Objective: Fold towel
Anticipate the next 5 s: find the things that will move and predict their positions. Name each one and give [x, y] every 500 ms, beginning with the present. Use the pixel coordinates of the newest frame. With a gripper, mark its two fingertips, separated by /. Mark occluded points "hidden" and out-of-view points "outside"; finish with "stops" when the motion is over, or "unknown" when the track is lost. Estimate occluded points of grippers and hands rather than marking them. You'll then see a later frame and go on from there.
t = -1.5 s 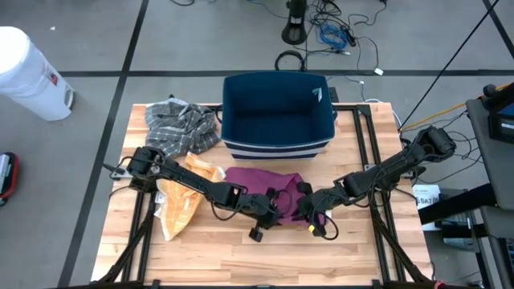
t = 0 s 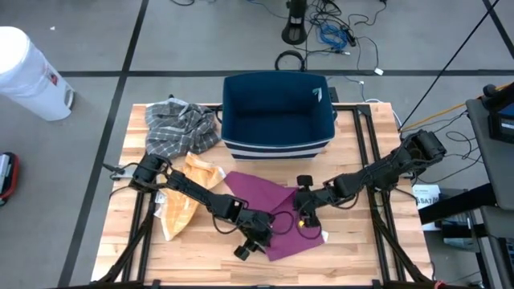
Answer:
purple towel: [278, 216] [278, 214] [279, 212] [280, 214] [285, 220] [288, 223] [287, 221] [288, 218] [292, 214] [296, 212] [299, 211]
robot's left gripper: [270, 246]/[265, 253] [259, 244]/[254, 250] [265, 232]/[261, 239] [259, 233]/[256, 239] [261, 218]/[258, 225] [262, 217]/[259, 224] [267, 225]/[264, 232] [268, 228]/[265, 234] [266, 233]/[263, 238] stops
robot's right gripper: [292, 209]/[292, 202] [299, 198]/[299, 192] [292, 227]/[290, 220] [290, 244]/[287, 237] [298, 251]/[295, 244] [286, 215]/[284, 209] [279, 210]/[278, 204] [272, 201]/[272, 200] [289, 169]/[290, 169] [301, 168]/[304, 159] [307, 167]/[312, 157]

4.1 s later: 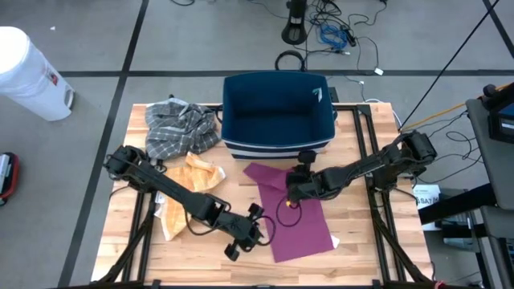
purple towel: [293, 214] [297, 212] [300, 211] [304, 210] [309, 210] stops
robot's left gripper: [264, 236]/[262, 241] [262, 237]/[259, 242] [263, 237]/[261, 241] [263, 240]/[260, 245] [264, 240]/[261, 244] [265, 239]/[262, 244] [269, 243]/[266, 247] [276, 238]/[273, 241] [275, 237]/[272, 240] [278, 239]/[274, 241] [276, 239]/[276, 239]
robot's right gripper: [292, 169]/[293, 168] [303, 168]/[306, 158] [310, 169]/[314, 159] [329, 169]/[334, 159] [336, 182]/[340, 172] [347, 179]/[353, 169] [321, 228]/[320, 215] [319, 256]/[317, 243] [321, 259]/[320, 246] stops

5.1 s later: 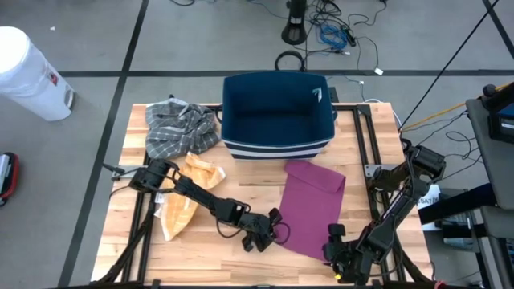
robot's left gripper: [277, 236]/[277, 237] [277, 234]/[277, 234] [272, 244]/[272, 244] [277, 240]/[277, 240] [285, 223]/[285, 223] [289, 210]/[289, 210] [288, 203]/[287, 207] [289, 202]/[286, 210] [285, 217]/[281, 225] [286, 215]/[281, 223] [279, 219]/[275, 226]
robot's right gripper: [324, 264]/[323, 251] [325, 262]/[324, 250] [321, 264]/[321, 263] [319, 265]/[319, 265] [324, 251]/[324, 251] [329, 237]/[329, 236] [331, 228]/[334, 222] [331, 225]/[335, 217] [324, 226]/[328, 218] [319, 220]/[323, 213] [315, 219]/[320, 211]

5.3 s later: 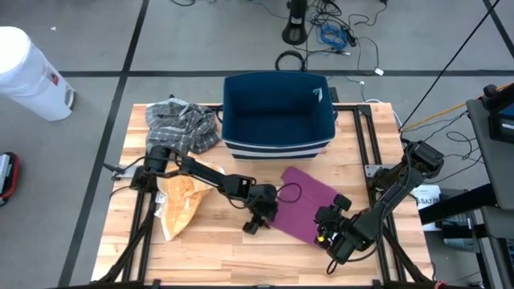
purple towel: [304, 208] [296, 211] [296, 211] [292, 212] [290, 213] stops
robot's left gripper: [268, 223]/[264, 230] [257, 227]/[253, 234] [257, 227]/[253, 234] [259, 225]/[254, 232] [261, 225]/[256, 232] [272, 203]/[267, 211] [272, 201]/[265, 213] [272, 200]/[266, 211] [269, 205]/[266, 210] [266, 207]/[266, 208] [264, 205]/[264, 205]
robot's right gripper: [315, 220]/[318, 212] [320, 216]/[324, 209] [326, 226]/[329, 218] [322, 228]/[325, 221] [311, 229]/[315, 219] [304, 224]/[309, 213] [303, 225]/[308, 214] [302, 225]/[307, 215] [303, 223]/[304, 222] stops

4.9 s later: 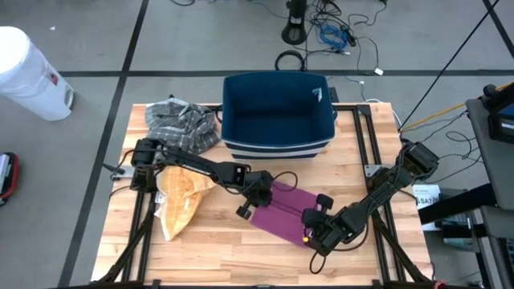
purple towel: [286, 214] [286, 213] [290, 200] [287, 198] [283, 198] [279, 200] [274, 205] [270, 210] [274, 214] [272, 222] [269, 228]
robot's left gripper: [264, 205]/[264, 205] [265, 199]/[265, 199] [268, 186]/[268, 186] [270, 159]/[270, 159] [265, 160]/[265, 160] [255, 196]/[255, 196] [253, 207]/[253, 208] [250, 199]/[250, 199] [250, 215]/[250, 216] [247, 233]/[247, 234] [245, 243]/[245, 244]
robot's right gripper: [305, 220]/[306, 220] [305, 217]/[305, 217] [307, 206]/[307, 206] [313, 181]/[313, 181] [311, 182]/[311, 182] [301, 217]/[301, 217] [299, 218]/[299, 218] [294, 208]/[294, 208] [295, 222]/[295, 222] [297, 227]/[297, 227] [296, 236]/[296, 236]

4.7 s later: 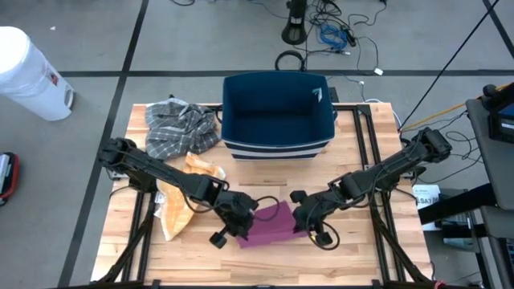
purple towel: [271, 226] [267, 229] [269, 222] [271, 207] [274, 179] [270, 190] [267, 194] [251, 238] stops
robot's left gripper: [245, 242]/[244, 242] [245, 244]/[245, 245] [246, 246]/[246, 247] [257, 190]/[257, 190] [252, 187]/[252, 187] [250, 199]/[249, 200] [251, 199]/[250, 199] [239, 244]/[235, 249] [242, 230]/[238, 235] stops
robot's right gripper: [296, 233]/[296, 233] [295, 238]/[295, 238] [295, 239]/[295, 239] [295, 195]/[295, 195] [297, 188]/[297, 188] [295, 204]/[295, 204] [296, 201]/[296, 201] [304, 241]/[299, 231] [283, 232]/[281, 223] [273, 236]/[270, 227] [272, 236]/[270, 228]

